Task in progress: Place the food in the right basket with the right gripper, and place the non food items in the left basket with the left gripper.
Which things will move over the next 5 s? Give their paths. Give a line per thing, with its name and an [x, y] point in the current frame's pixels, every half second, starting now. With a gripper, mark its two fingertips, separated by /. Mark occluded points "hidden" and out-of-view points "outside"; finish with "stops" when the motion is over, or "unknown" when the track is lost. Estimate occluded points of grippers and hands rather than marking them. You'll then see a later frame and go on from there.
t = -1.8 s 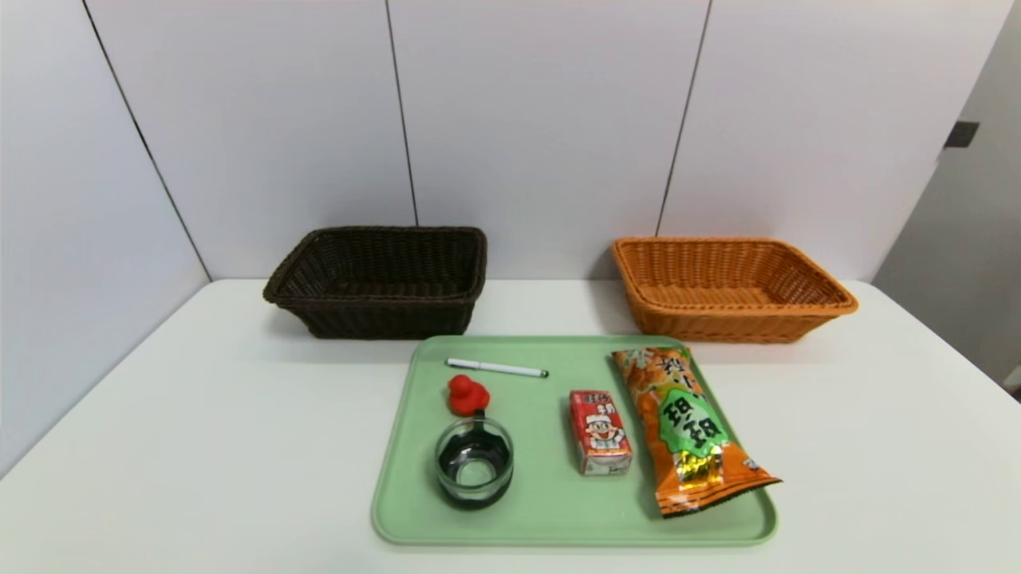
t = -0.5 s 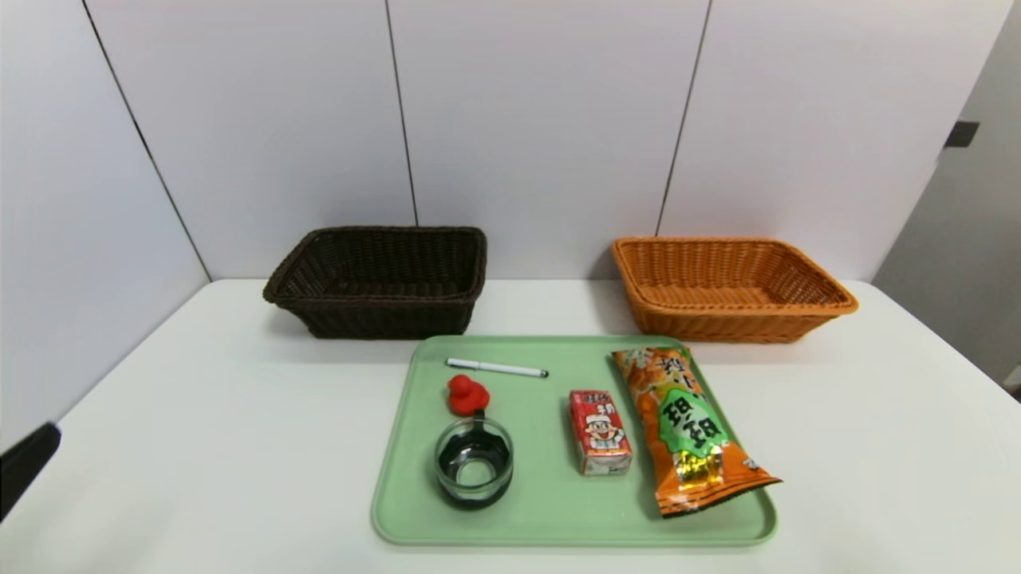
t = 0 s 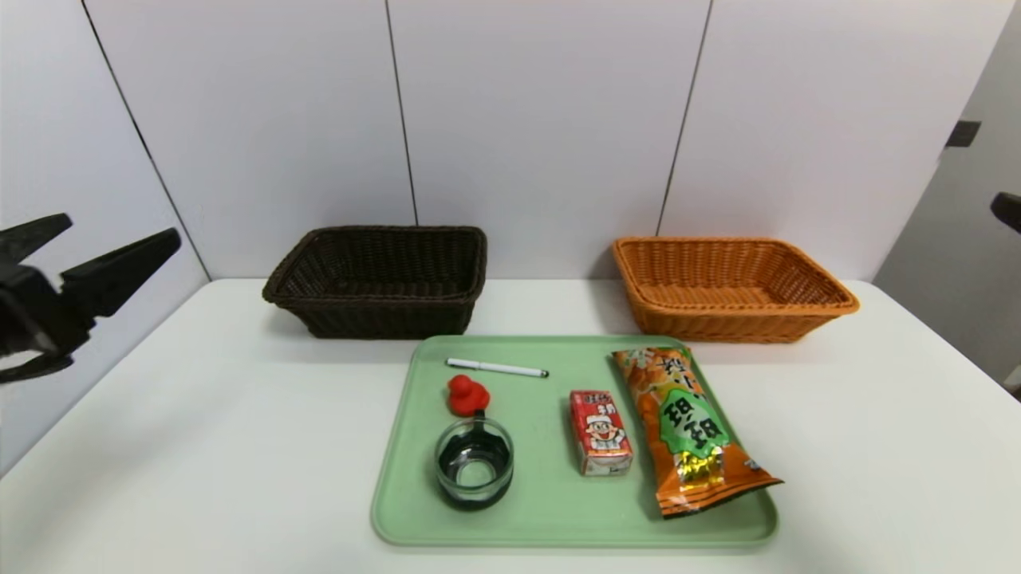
orange snack bag: [689, 427] [689, 427] [689, 427] [689, 427] [689, 427] [689, 427] [689, 427] [689, 427] [698, 429] [705, 383] [715, 289]
robot's left gripper: [45, 235]/[154, 245] [166, 215]/[254, 222] [199, 230]/[279, 236] [206, 232]/[285, 243] [209, 234]/[288, 247] [214, 240]/[292, 254] [215, 242]/[292, 255] [215, 243]/[292, 257] [213, 242]/[291, 256] [213, 247]/[291, 261] [212, 253]/[291, 269]
robot's right gripper: [1011, 221]/outside [850, 205]/[934, 184] [714, 228]/[780, 208] [687, 333]/[749, 311] [668, 366]/[731, 342] [666, 414]/[727, 388] [654, 426]/[712, 399] [645, 429]/[702, 404] [656, 424]/[686, 410] [667, 389]/[681, 383] [679, 274]/[694, 270]

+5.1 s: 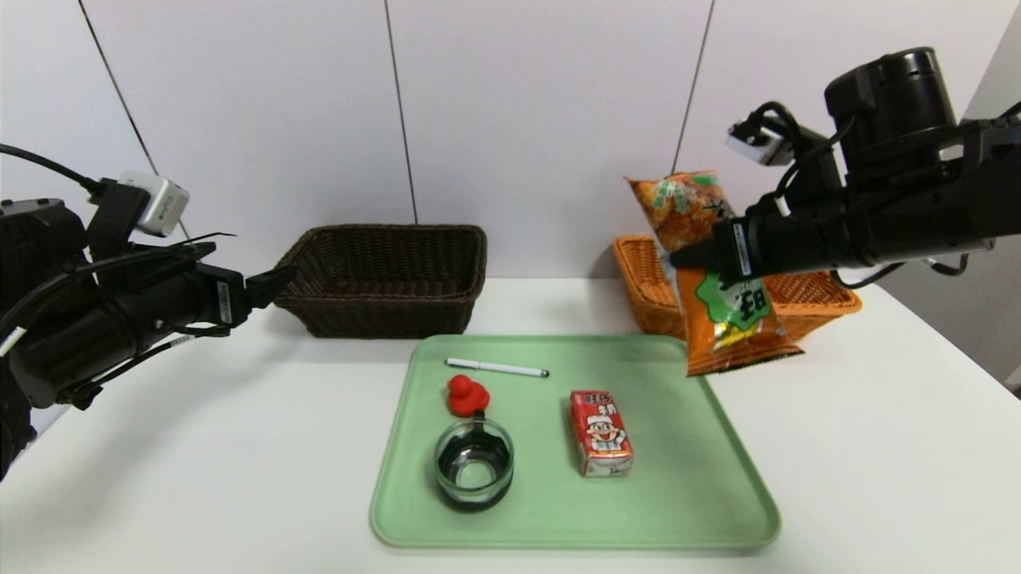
orange snack bag: [716, 274] [752, 168] [763, 190] [770, 217] [759, 237] [750, 242] stops
robot's left gripper: [212, 253]/[290, 270] [208, 252]/[287, 268] [205, 254]/[285, 270] [201, 254]/[282, 270] [201, 257]/[282, 272] [201, 256]/[282, 271] [201, 259]/[282, 273] [198, 265]/[278, 278] [196, 269]/[277, 283] [197, 267]/[278, 281] [199, 280]/[280, 294]
robot's right gripper: [685, 256]/[700, 252] [736, 157]/[751, 156] [758, 178]/[773, 177] [755, 214]/[769, 212] [746, 232]/[763, 230] [733, 230]/[777, 225] [763, 187]/[829, 173] [672, 209]/[743, 185] [653, 370]/[727, 328] [603, 426]/[679, 382] [583, 457]/[658, 419]

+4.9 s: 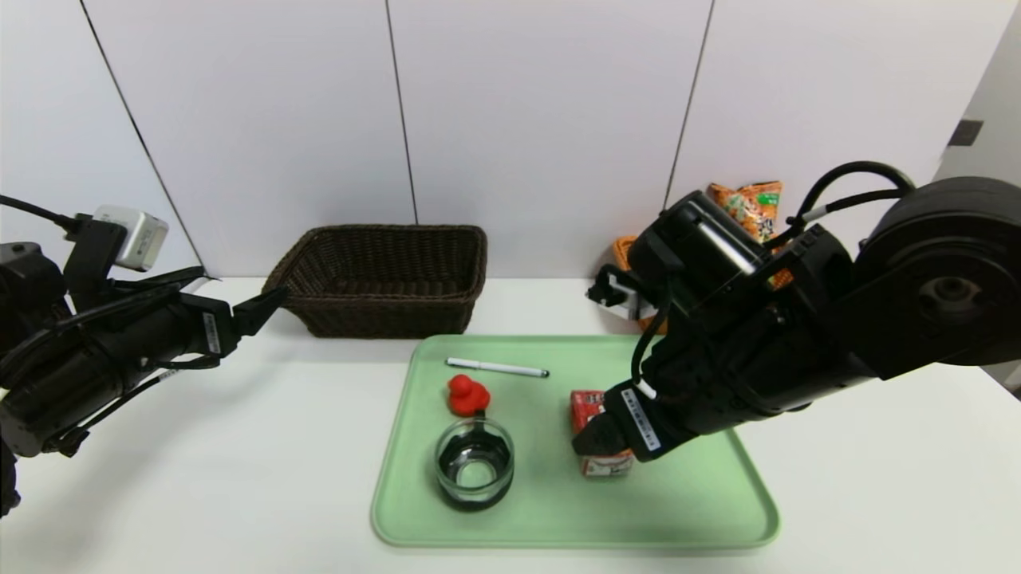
red milk carton: [600, 432] [600, 432] [603, 432] [606, 432] [612, 364] [619, 292] [641, 279] [665, 270] [689, 262] [686, 273] [680, 287]
robot's right gripper: [585, 451]/[660, 410] [573, 454]/[647, 422] [579, 455]/[649, 427] [584, 449]/[633, 430] [603, 437]/[621, 429] [611, 300]/[628, 294] [681, 205]/[698, 201] [686, 242]/[701, 239] [683, 263]/[697, 261] [677, 271]/[699, 267] [668, 260]/[713, 253]

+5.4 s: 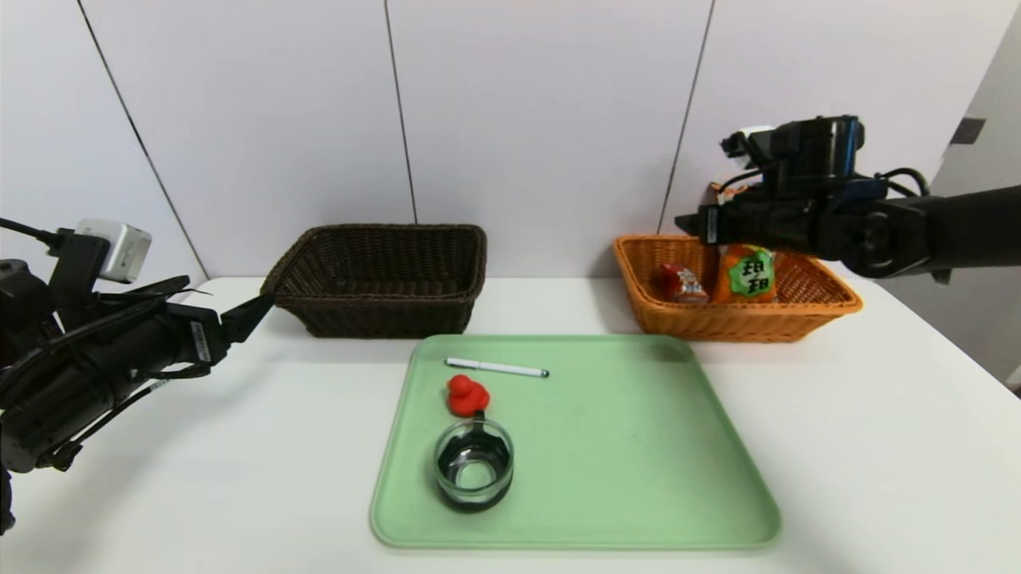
glass cup with dark base: [474, 462] [474, 462] [474, 462] [474, 462] [474, 462] [474, 462] [474, 462] [474, 462] [474, 462] [468, 458] [445, 398]
robot's left gripper: [185, 287]/[268, 297] [193, 273]/[276, 285] [288, 264]/[367, 283] [333, 325]/[405, 352] [356, 400]/[418, 460] [394, 439]/[451, 514] [428, 439]/[484, 511] [441, 436]/[496, 504] [445, 434]/[500, 500] [451, 443]/[491, 490] [450, 408]/[492, 456]
robot's right gripper: [688, 220]/[747, 210] [761, 240]/[843, 225] [843, 281]/[944, 262] [851, 294]/[955, 274] [850, 303]/[953, 282] [852, 299]/[955, 278] [849, 301]/[952, 280] [847, 302]/[949, 282] [846, 305]/[948, 285] [847, 307]/[949, 286] [844, 317]/[943, 296]

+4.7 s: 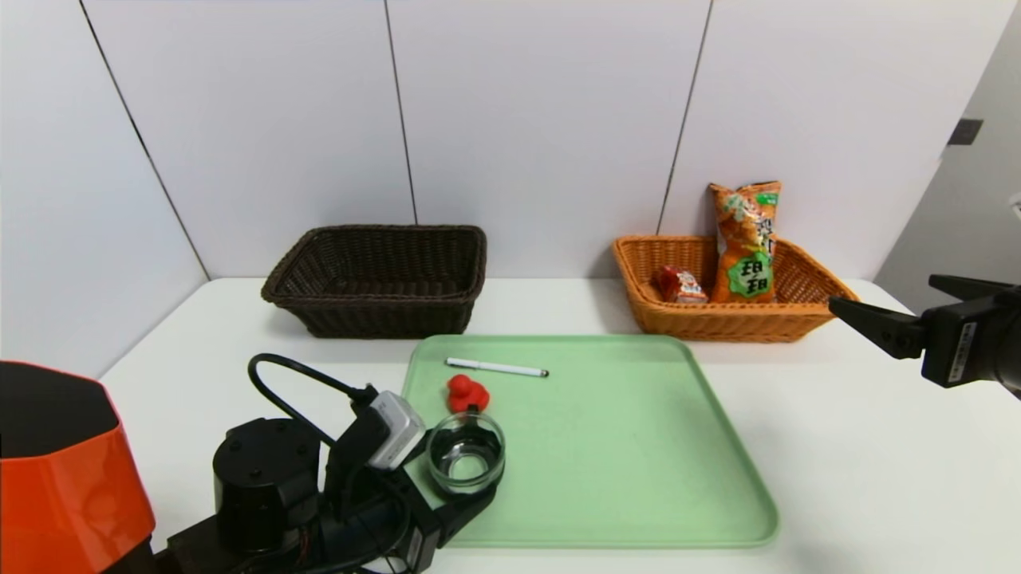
glass cup with dark base: [466, 456] [435, 368] [404, 281] [374, 200] [366, 207] [358, 214] [352, 223] [352, 236] [351, 249] [349, 259] [343, 273]
robot's left gripper: [451, 442]/[491, 490] [443, 376]/[488, 422] [384, 215]/[437, 238] [360, 201]/[402, 216] [358, 230]/[395, 243] [348, 224]/[385, 237] [332, 216]/[369, 233] [331, 216]/[368, 231] [339, 238]/[374, 254] [338, 251]/[372, 268] [333, 253]/[368, 271]
robot's right gripper: [846, 307]/[947, 287] [842, 322]/[942, 301] [841, 327]/[940, 306] [843, 327]/[943, 306] [849, 342]/[949, 320] [851, 358]/[951, 335] [857, 366]/[957, 342] [856, 369]/[955, 346] [849, 378]/[945, 354] [846, 385]/[941, 363] [843, 386]/[937, 364]

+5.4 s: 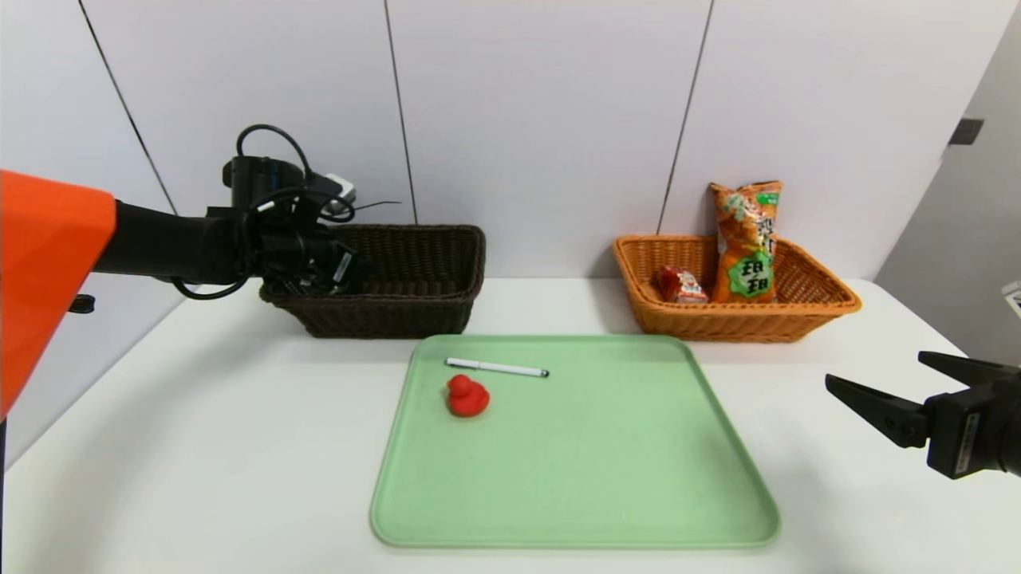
robot's left gripper: [330, 242]/[372, 264] [317, 207]/[367, 233] [305, 173]/[369, 190] [343, 224]/[413, 245] [373, 271]/[435, 310] [380, 315]/[422, 380] [419, 338]/[464, 393] [414, 374]/[462, 426] [419, 378]/[467, 429] [425, 382]/[472, 430] [429, 385]/[477, 431]
robot's right gripper: [842, 387]/[935, 365] [841, 388]/[934, 365] [842, 397]/[934, 374] [841, 406]/[933, 381] [841, 409]/[934, 384] [843, 413]/[936, 388] [842, 413]/[935, 388] [840, 418]/[931, 392] [836, 422]/[925, 395] [832, 409]/[922, 383] [825, 391]/[914, 366]

